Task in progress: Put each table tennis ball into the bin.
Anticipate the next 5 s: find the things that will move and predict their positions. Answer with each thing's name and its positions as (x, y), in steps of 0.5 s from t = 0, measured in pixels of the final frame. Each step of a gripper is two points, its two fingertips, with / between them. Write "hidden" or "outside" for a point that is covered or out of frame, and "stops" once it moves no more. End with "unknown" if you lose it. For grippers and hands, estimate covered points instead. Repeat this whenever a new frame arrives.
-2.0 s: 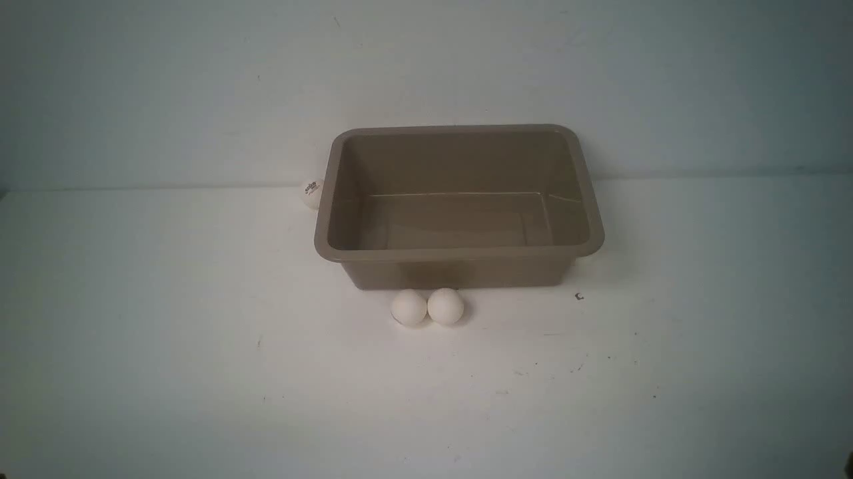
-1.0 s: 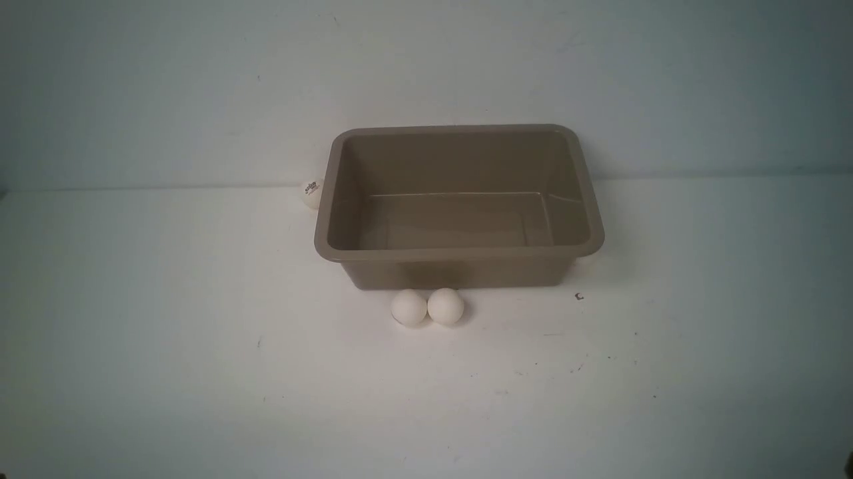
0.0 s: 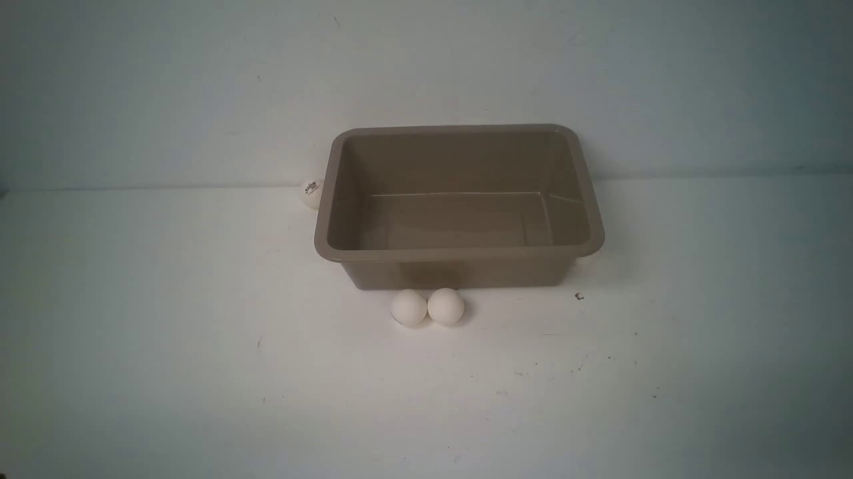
robot's left gripper: outside outside outside outside (35, 454)/(92, 448) (65, 428)/(114, 432) (96, 398)/(154, 424) (61, 336)/(122, 362) (97, 278)/(153, 310) (111, 264)/(167, 296) (112, 265)/(168, 297)
robot's right gripper: outside outside outside outside outside outside outside (842, 385)/outside (741, 319)/(781, 285) (676, 250)/(704, 227) (733, 168)/(754, 159)

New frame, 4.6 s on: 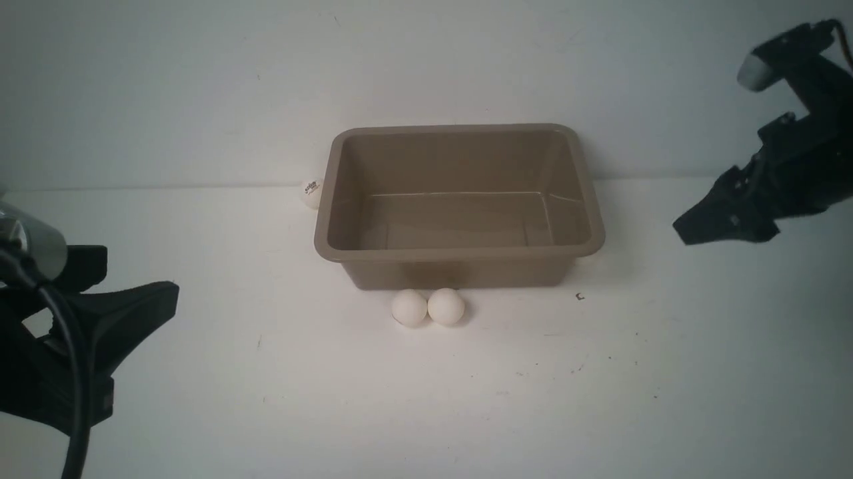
robot's left gripper: (111, 264)/(167, 296) (112, 266)/(168, 298) (117, 274)/(172, 308) (123, 285)/(177, 319) (129, 295)/(181, 330) (136, 292)/(188, 326) (136, 292)/(188, 326) (135, 291)/(187, 326) (136, 289)/(188, 324) (142, 288)/(194, 322) (151, 282)/(202, 318)
robot's right gripper: (684, 232)/(711, 212) (730, 167)/(750, 158) (690, 172)/(706, 174) (673, 217)/(689, 211) (611, 238)/(625, 231) (601, 240)/(616, 234) (623, 198)/(639, 188) outside outside outside outside

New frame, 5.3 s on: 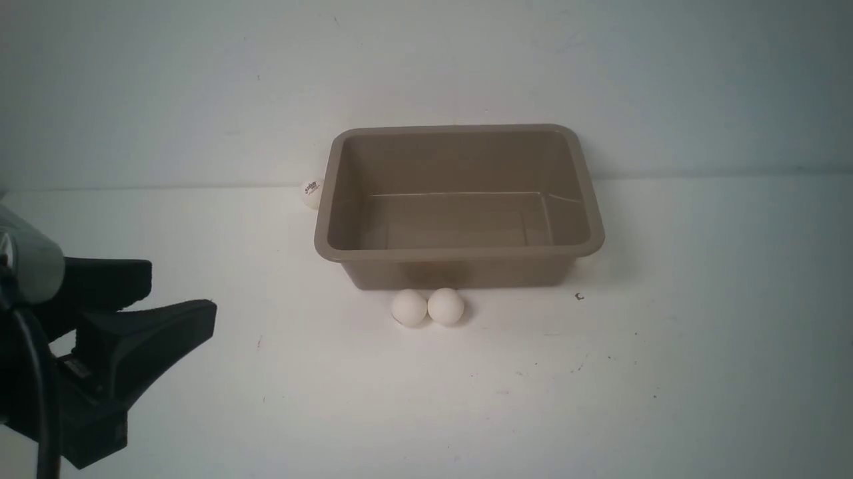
robot's left gripper: (155, 281)/(205, 316) (163, 295)/(211, 332) (158, 297)/(207, 338) (159, 281)/(208, 320) (161, 269)/(211, 308) (165, 261)/(216, 300) (170, 252)/(220, 294) (171, 251)/(221, 293) (173, 253)/(222, 295) (174, 250)/(223, 294) (177, 245)/(226, 289)
robot's right gripper: outside (767, 225)/(815, 203) (652, 239)/(685, 221) (664, 225)/(694, 210) (680, 219)/(700, 206) (659, 243)/(677, 228) (619, 256)/(636, 232) (611, 287)/(629, 265) (601, 265)/(622, 243) (585, 276)/(606, 254) (586, 271)/(603, 254)

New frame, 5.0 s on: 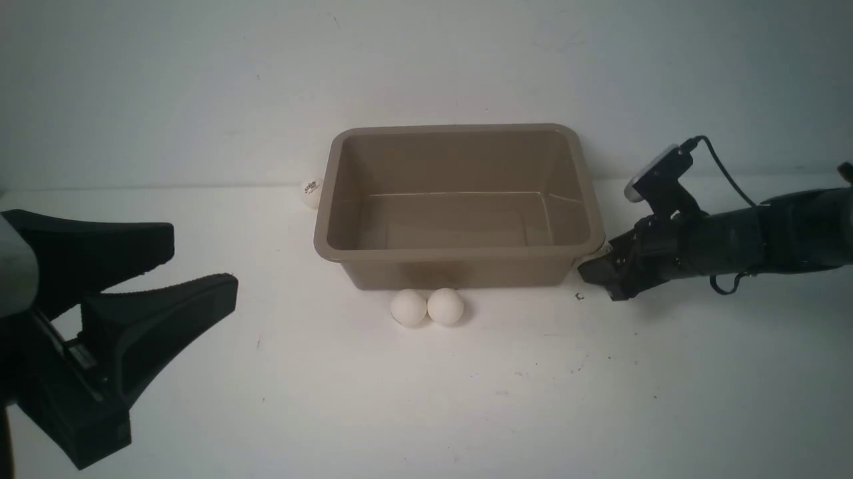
white table tennis ball: (593, 262) (617, 177) (572, 192) (527, 206) (482, 221) (448, 206) (422, 212) (411, 229) (411, 241) (426, 246) (446, 247)
white table tennis ball: hidden hidden hidden hidden hidden hidden hidden (597, 200) (564, 142) (527, 163) (526, 218)
robot's right gripper: (586, 271)/(603, 254) (602, 195)/(622, 174) (520, 176)/(536, 154) (516, 194)/(542, 159) (646, 155)/(674, 121) (612, 231)/(631, 199) (571, 230)/(588, 196) (574, 225)/(587, 204) (578, 132)/(592, 106) (505, 187)/(517, 163) (510, 109)/(542, 61)

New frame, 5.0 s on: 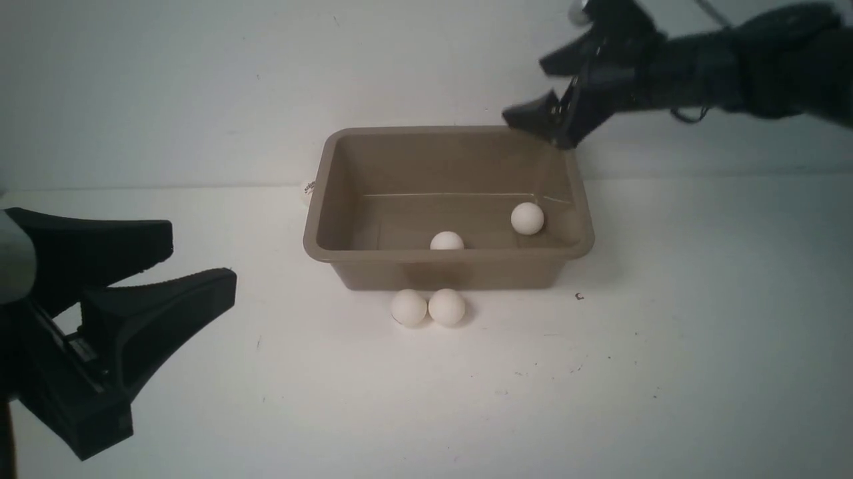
robot's left gripper: (176, 243)/(225, 285) (220, 237)/(262, 268) (267, 241)/(302, 260) (297, 267)/(328, 289) (355, 336)/(386, 359) (378, 322)/(407, 345) (422, 284)/(442, 303) (410, 292)/(438, 314) (375, 301)/(406, 322) (385, 310)/(414, 333) (398, 289)/(427, 311)
robot's right gripper: (510, 109)/(542, 61) outside (613, 23)/outside (596, 180)/(635, 136) (601, 181)/(639, 137) (597, 179)/(633, 135) stops

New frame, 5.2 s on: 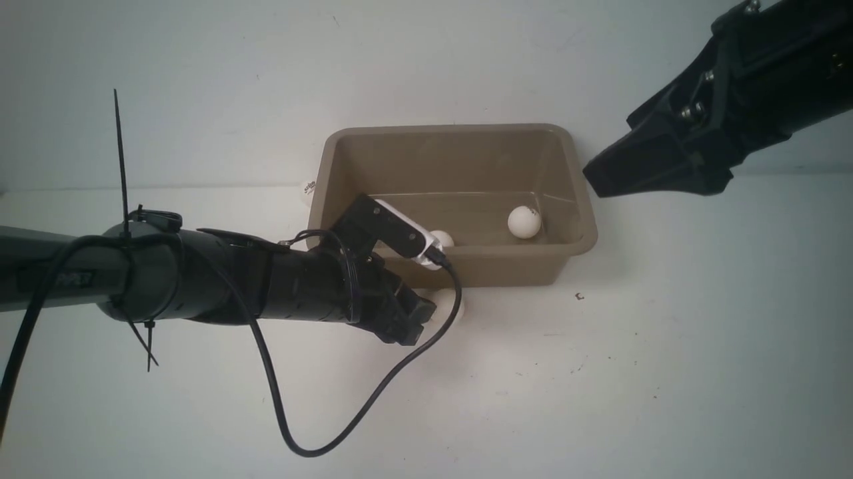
white table tennis ball: (437, 246) (441, 244) (443, 243) (444, 244) (446, 245) (447, 245) (452, 243) (471, 236) (491, 228) (494, 219) (486, 209)
white table tennis ball: hidden hidden (414, 314) hidden hidden hidden (453, 310) hidden hidden hidden (422, 259)
white table tennis ball: (446, 306) (447, 306) (448, 306) (470, 303) (493, 301) (506, 310) (516, 317) stops
robot's left gripper: (401, 286)/(429, 309) (401, 294)/(427, 316) (406, 301)/(422, 315) (404, 315)/(431, 337) (415, 317)/(441, 341) (414, 332)/(435, 349) (450, 278)/(469, 302) (418, 174)/(438, 198) (395, 142)/(433, 170) (464, 248)/(492, 275) (495, 312)/(531, 338)
robot's right gripper: (596, 177)/(631, 135) (592, 175)/(626, 133) (608, 179)/(642, 133) (628, 175)/(663, 125) (628, 175)/(663, 125) (626, 174)/(662, 125) stops

